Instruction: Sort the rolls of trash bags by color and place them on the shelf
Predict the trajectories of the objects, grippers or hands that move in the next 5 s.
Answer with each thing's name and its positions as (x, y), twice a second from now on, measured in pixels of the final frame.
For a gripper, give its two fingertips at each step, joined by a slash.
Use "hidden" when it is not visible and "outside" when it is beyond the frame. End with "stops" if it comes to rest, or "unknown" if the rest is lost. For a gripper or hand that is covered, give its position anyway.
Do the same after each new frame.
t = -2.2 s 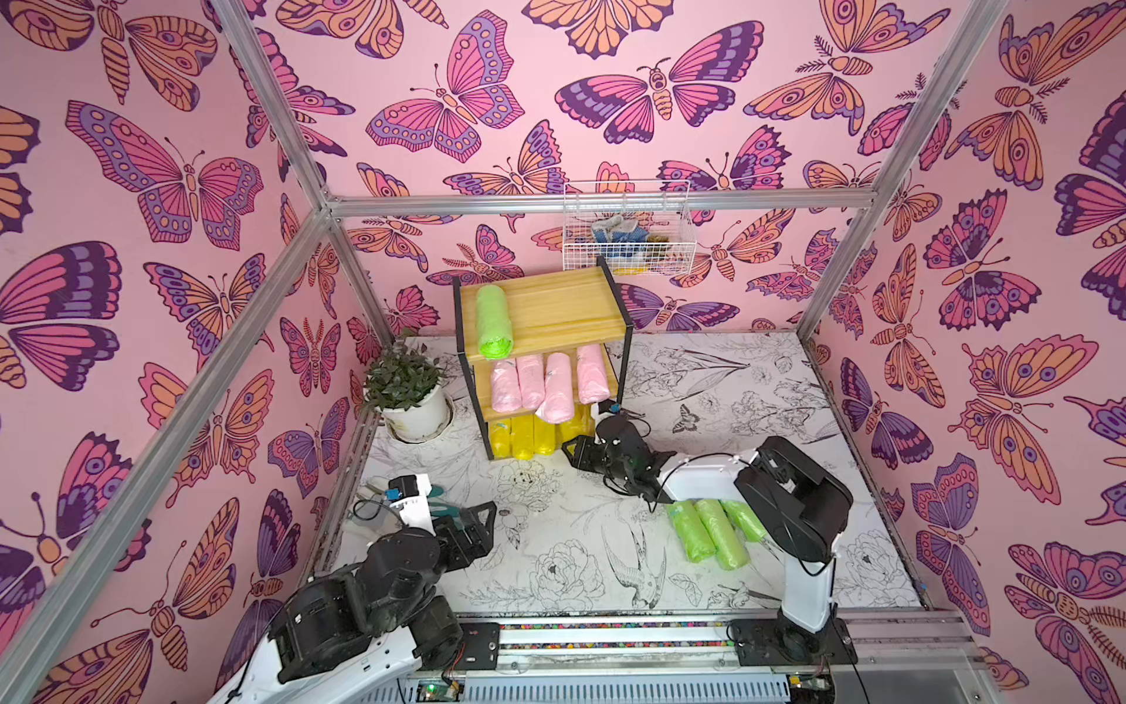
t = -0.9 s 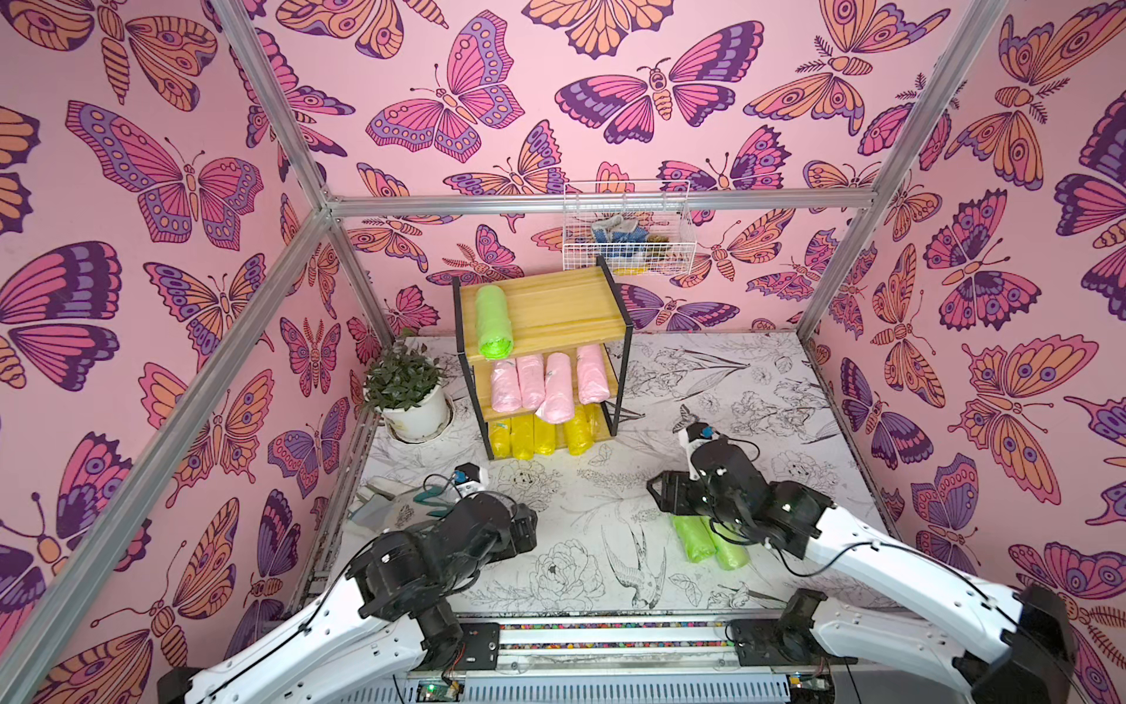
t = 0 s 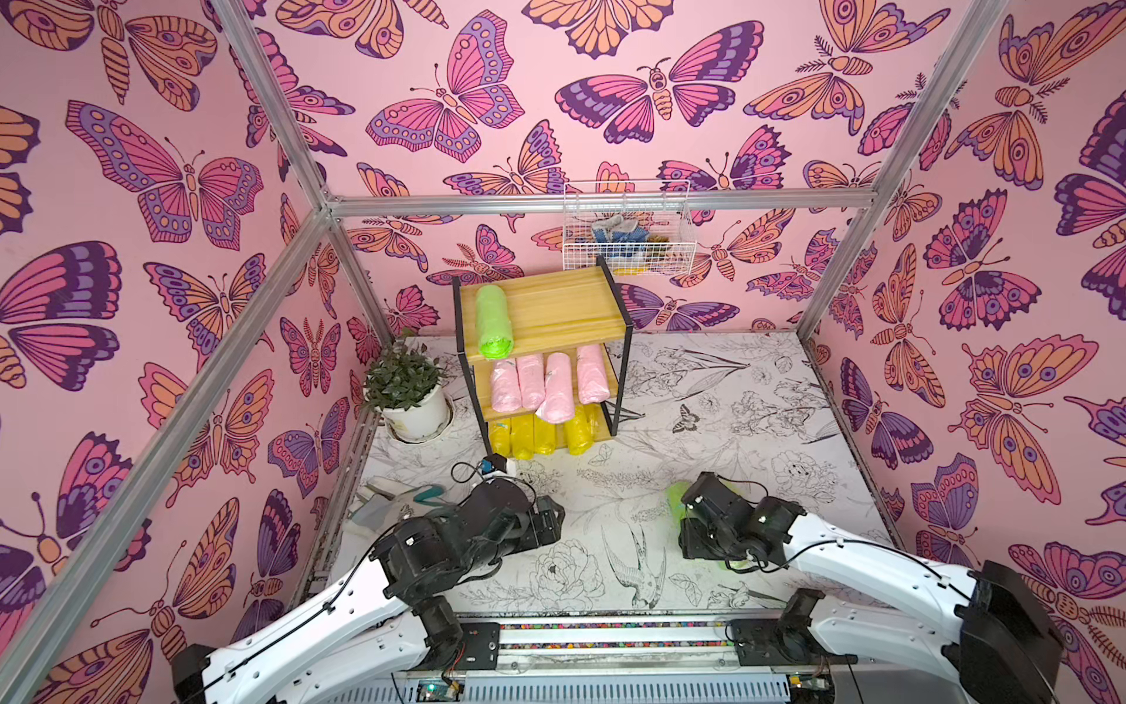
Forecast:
green trash bag roll: (688, 519) (683, 519) (683, 516) (682, 518) (682, 519) (663, 499) (622, 470) (589, 473) (577, 483) (565, 495) (557, 498)
robot's left gripper: (519, 523)/(563, 511) (520, 523)/(564, 511) (518, 527)/(561, 514) (518, 527)/(560, 514) (517, 528)/(560, 515) (533, 513)/(570, 500) (572, 490)/(603, 483) (574, 475)/(600, 470) (559, 470)/(581, 463) (563, 469)/(570, 466) (549, 471)/(559, 465)
robot's right gripper: (680, 543)/(709, 544) (683, 547)/(708, 547) (688, 539)/(702, 539) (676, 541)/(706, 537) (681, 537)/(695, 534) (672, 518)/(684, 517) (625, 488)/(632, 489) (590, 496)/(596, 496) (575, 510)/(580, 509) (568, 520)/(574, 518) (586, 507)/(603, 502)

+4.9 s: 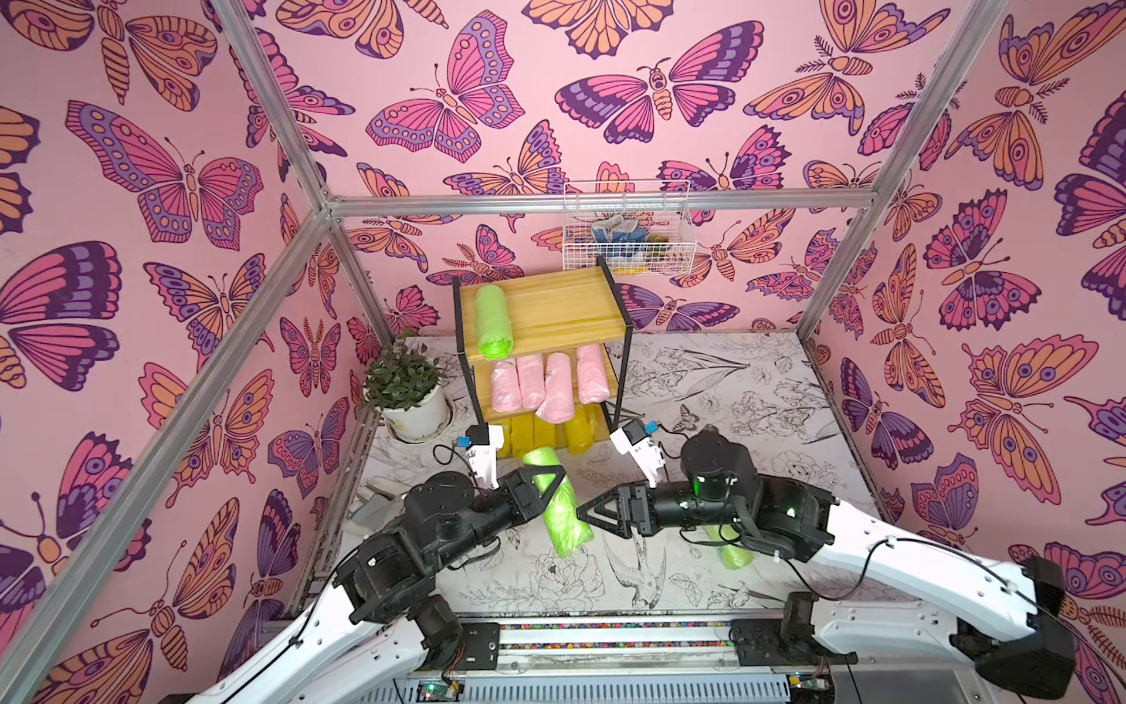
green trash bag roll: (558, 502) (552, 486) (544, 489) (537, 487) (538, 488) (575, 368) (581, 297) (584, 307) (589, 305) stops
robot's left gripper: (552, 475)/(562, 470) (544, 465)/(554, 455) (535, 469)/(544, 458) (533, 469)/(542, 458) (515, 478)/(539, 451) (477, 490)/(506, 461) (472, 496)/(503, 467) (472, 496)/(503, 467) (473, 498)/(505, 468) (471, 502)/(504, 473) (485, 506)/(520, 478)
robot's right gripper: (578, 513)/(594, 508) (581, 514)/(606, 510) (548, 510)/(570, 510) (542, 505)/(552, 505) (544, 503)/(552, 502) (577, 387)/(585, 388) (579, 314)/(589, 316) (587, 315)/(597, 317) (580, 299)/(605, 306) (641, 305)/(671, 308) (695, 459)/(727, 464)

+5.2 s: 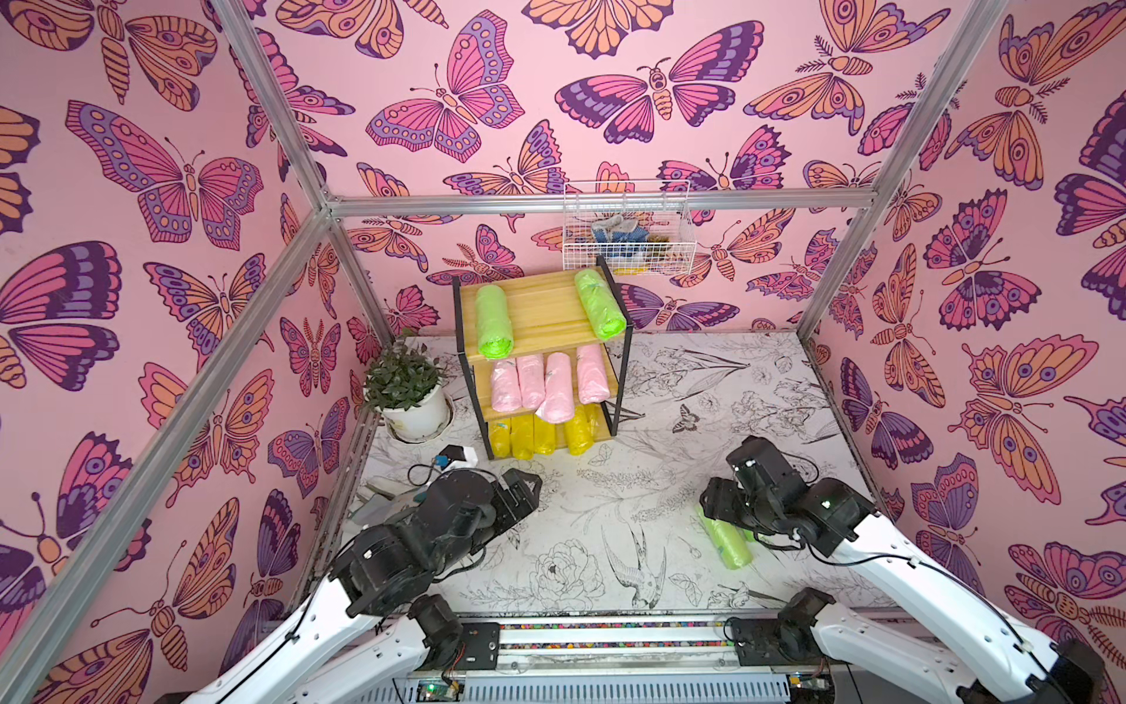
green trash bag roll: (723, 532) (719, 528) (714, 524) (711, 524) (711, 524) (712, 505) (688, 433) (631, 353) (567, 305) (542, 296) (537, 307)
robot's left gripper: (504, 507)/(540, 480) (542, 510)/(579, 487) (546, 513)/(583, 490) (548, 514)/(586, 491) (552, 515)/(589, 491) (555, 515)/(593, 491) (550, 501)/(586, 481) (556, 504)/(593, 487) (553, 506)/(591, 490) stops
robot's right gripper: (701, 499)/(735, 510) (716, 541)/(754, 556) (703, 544)/(739, 555) (703, 549)/(739, 558) (712, 550)/(726, 553) (711, 544)/(727, 547) (696, 478)/(708, 482) (609, 363)/(619, 368) (542, 316)/(552, 323) (546, 314)/(556, 323) (541, 325)/(555, 338)

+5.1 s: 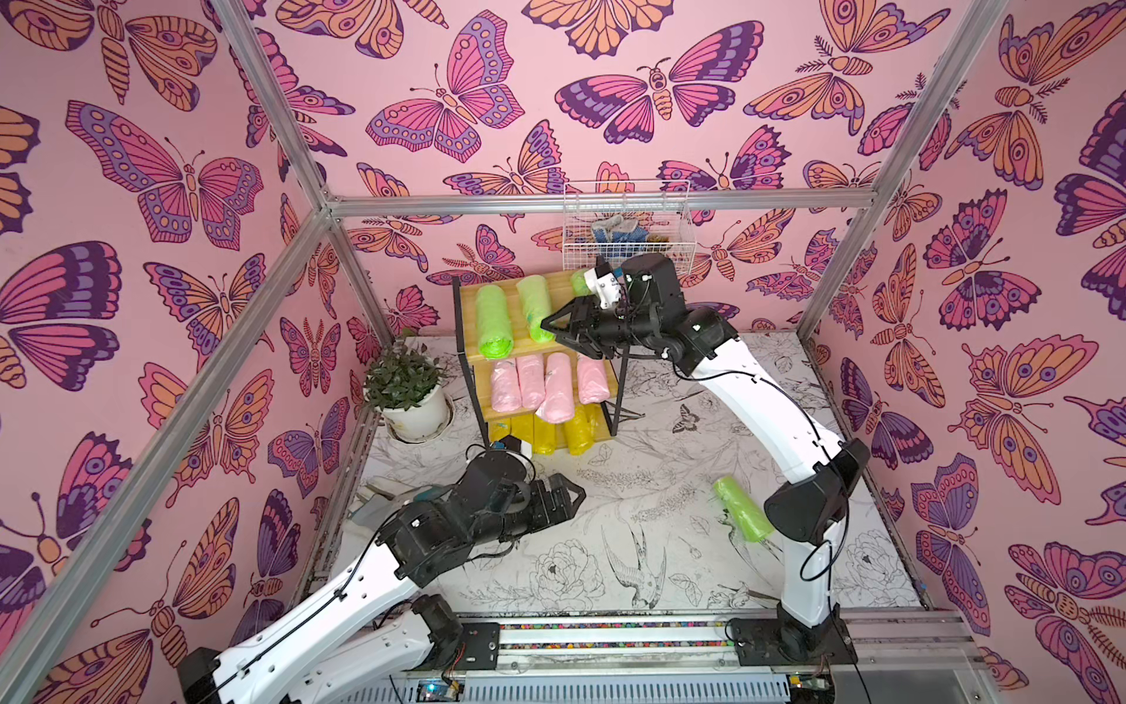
green trash bag roll: (741, 509) (741, 509) (741, 509) (741, 509) (741, 509) (739, 511) (736, 512) (735, 512) (735, 511) (737, 512) (725, 487)
robot's left gripper: (546, 510)/(584, 494) (544, 511)/(583, 495) (542, 510)/(581, 494) (545, 511)/(585, 495) (542, 514)/(580, 498) (549, 514)/(587, 498) (559, 513)/(598, 498) (561, 512)/(599, 496) (563, 513)/(601, 497) (564, 514)/(603, 497) (596, 488)/(627, 473)
robot's right gripper: (541, 324)/(555, 337) (549, 313)/(566, 329) (650, 402)/(671, 408) (722, 493)/(760, 513) (732, 480)/(765, 506) (726, 495)/(752, 521) (728, 509)/(753, 535) (728, 525)/(752, 549) (730, 532)/(742, 544) (734, 535)/(740, 540) (734, 509)/(740, 514)

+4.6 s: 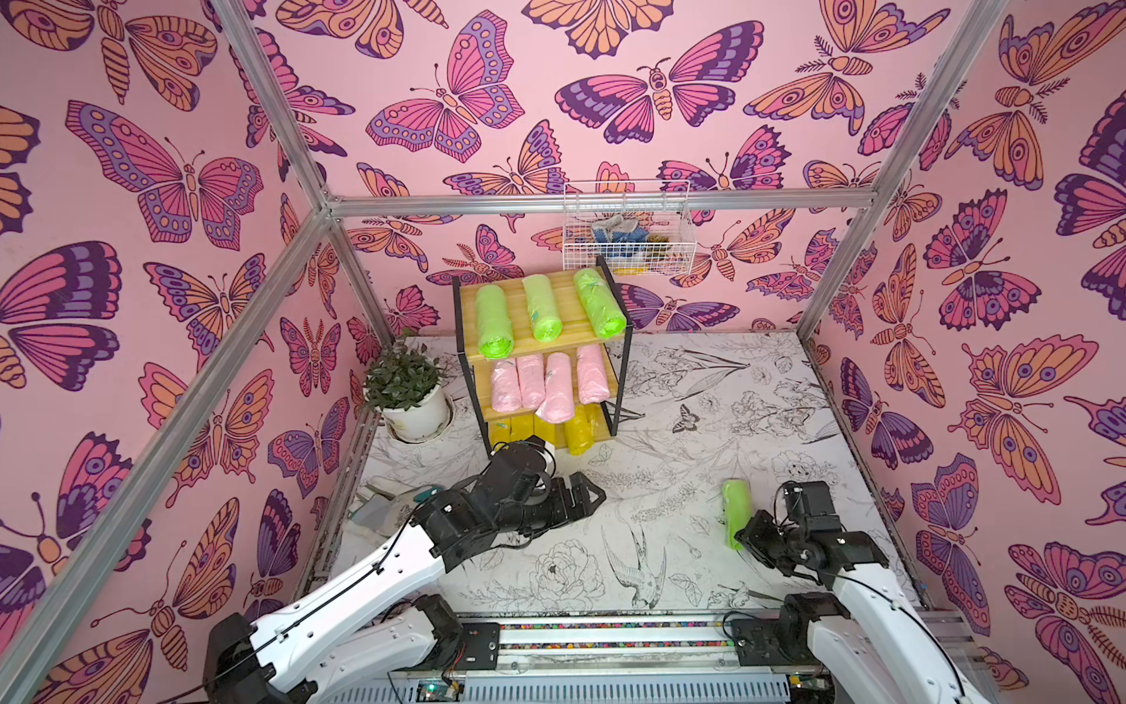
green trash bag roll: (739, 514) (721, 480) (669, 465) (634, 457) (607, 469) (595, 476) (590, 481) (587, 485) (584, 488) (571, 471) (569, 427)
robot's left gripper: (566, 512)/(605, 496) (607, 481)/(636, 466) (627, 467)/(655, 457) (613, 459)/(643, 450) (592, 456)/(609, 450) (589, 458)/(600, 453) (582, 467)/(591, 458) (581, 473)/(590, 463) (577, 476)/(586, 465) (568, 482)/(588, 454) (539, 460)/(549, 435)
robot's right gripper: (736, 536)/(742, 542) (729, 505)/(735, 509) (672, 495)/(678, 497) (643, 487)/(648, 488) (616, 504)/(622, 504) (598, 499)/(624, 499) (606, 500)/(634, 498) (591, 503)/(619, 502) (586, 507)/(606, 506) (584, 500)/(591, 500) (577, 440)/(585, 440)

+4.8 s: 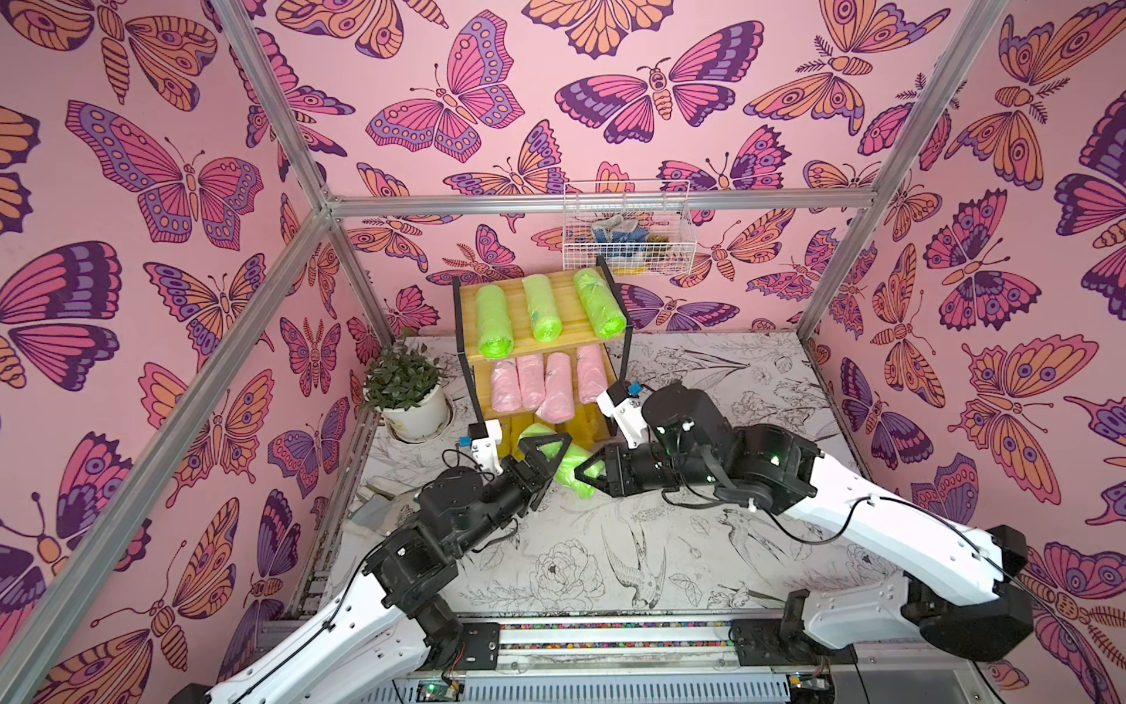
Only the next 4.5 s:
green trash bag roll: (563, 459) (578, 379) (585, 313) (568, 303) stops
robot's left gripper: (557, 466)/(570, 439) (523, 472)/(538, 449) (520, 477)/(538, 454) (511, 492)/(536, 469) (503, 490)/(535, 470) (458, 452)/(511, 452) (410, 452)/(465, 445) (414, 457)/(463, 448) (423, 439)/(467, 431) (428, 438)/(472, 431)
robot's right gripper: (577, 471)/(585, 470) (594, 376)/(602, 377) (596, 315)/(603, 318) (575, 308)/(582, 311) (567, 293)/(589, 305) (632, 348)/(670, 336) (739, 425)/(796, 424) (759, 445)/(809, 457) (751, 429)/(797, 439) (743, 424)/(788, 432)

